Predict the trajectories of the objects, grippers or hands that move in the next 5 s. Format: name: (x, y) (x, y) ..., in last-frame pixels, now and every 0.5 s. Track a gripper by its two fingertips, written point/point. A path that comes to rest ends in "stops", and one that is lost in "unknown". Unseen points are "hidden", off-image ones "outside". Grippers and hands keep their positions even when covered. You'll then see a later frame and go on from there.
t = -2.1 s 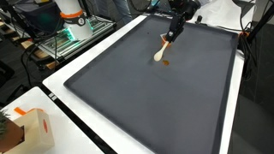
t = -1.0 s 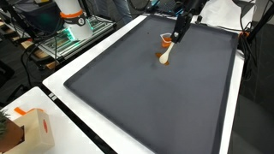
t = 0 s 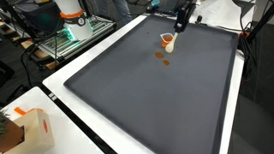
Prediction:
cream plastic spoon: (173, 42) (172, 38) (171, 36) (170, 35) (170, 37) hidden hidden hidden hidden hidden hidden
gripper: (177, 33)/(178, 32) (176, 28)/(177, 27) (175, 26)/(176, 25) (174, 26)/(175, 25) (171, 34)/(173, 32) (171, 39)/(172, 37) (170, 45)/(171, 43) (167, 49)/(168, 46) (164, 52)/(166, 49) (167, 54)/(168, 51) (171, 49)/(172, 47)

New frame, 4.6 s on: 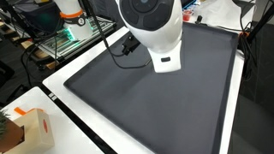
cream plastic spoon: hidden hidden (172, 42) (174, 37) (173, 34) (172, 34) (172, 30) (173, 27) (171, 30) (168, 33) (168, 34)
gripper: (167, 53)/(169, 51) (171, 48)/(173, 46) (173, 39)/(174, 37) (175, 30)/(176, 27) (175, 25)/(176, 23) (173, 24)/(174, 22) (175, 22)/(176, 20) (172, 21)/(174, 19) (168, 25)/(169, 23) (167, 30)/(169, 28) (167, 32)/(169, 31)

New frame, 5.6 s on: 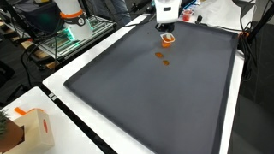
gripper: (168, 31)/(169, 30) (168, 34)/(169, 32) (169, 34)/(170, 32) (168, 36)/(170, 34) (167, 37)/(168, 34) (165, 37)/(166, 35) (166, 38)/(167, 36) (166, 38)/(167, 35) (167, 37)/(167, 35) (162, 35)/(163, 33) (162, 36)/(162, 34)

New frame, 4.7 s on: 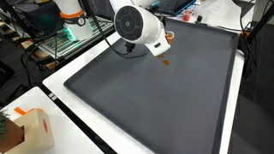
cream plastic spoon: hidden hidden (167, 30) hidden hidden hidden (181, 18) (178, 27) (175, 35) (173, 38) (171, 41)
dollop of orange jelly: (167, 34) (167, 33) (171, 28) hidden hidden hidden (184, 20) (181, 34) (176, 53) stops
gripper: (162, 36)/(162, 33) (162, 35)/(163, 33) (164, 31)/(165, 29) (171, 19)/(172, 16) (178, 8)/(179, 4) (181, 2)/outside (180, 13)/(182, 10) (177, 23)/(178, 21) (175, 31)/(176, 29) (174, 33)/(176, 31) (172, 36)/(174, 34)

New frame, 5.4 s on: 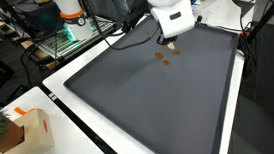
cream plastic spoon: (170, 44) (167, 53) hidden (162, 55) (164, 55) hidden hidden (170, 33) (170, 30) (171, 28) (172, 26)
gripper: (170, 41)/(171, 39) (164, 51)/(165, 49) (160, 54)/(161, 52) (159, 56)/(160, 53) (161, 55)/(162, 52) (162, 52)/(163, 50) (167, 43)/(169, 41) (170, 31)/(172, 29) (172, 23)/(173, 21) (175, 18)/(176, 17) (177, 16)/(178, 15)

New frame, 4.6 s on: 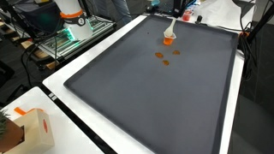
cream plastic spoon: (171, 27) (172, 26) (171, 26) (168, 25) (168, 32) (170, 38) (172, 42) (174, 45) (177, 46) (180, 43) (180, 37)
gripper: (175, 18)/(176, 17) (177, 15)/(178, 15) (176, 16)/(177, 15) (173, 13)/(174, 13) (175, 20)/(176, 21) (177, 28)/(178, 30) (179, 33)/(180, 34) (181, 34)/(182, 36) (184, 36)/(185, 37) (186, 32)/(188, 32) (187, 24)/(188, 24)

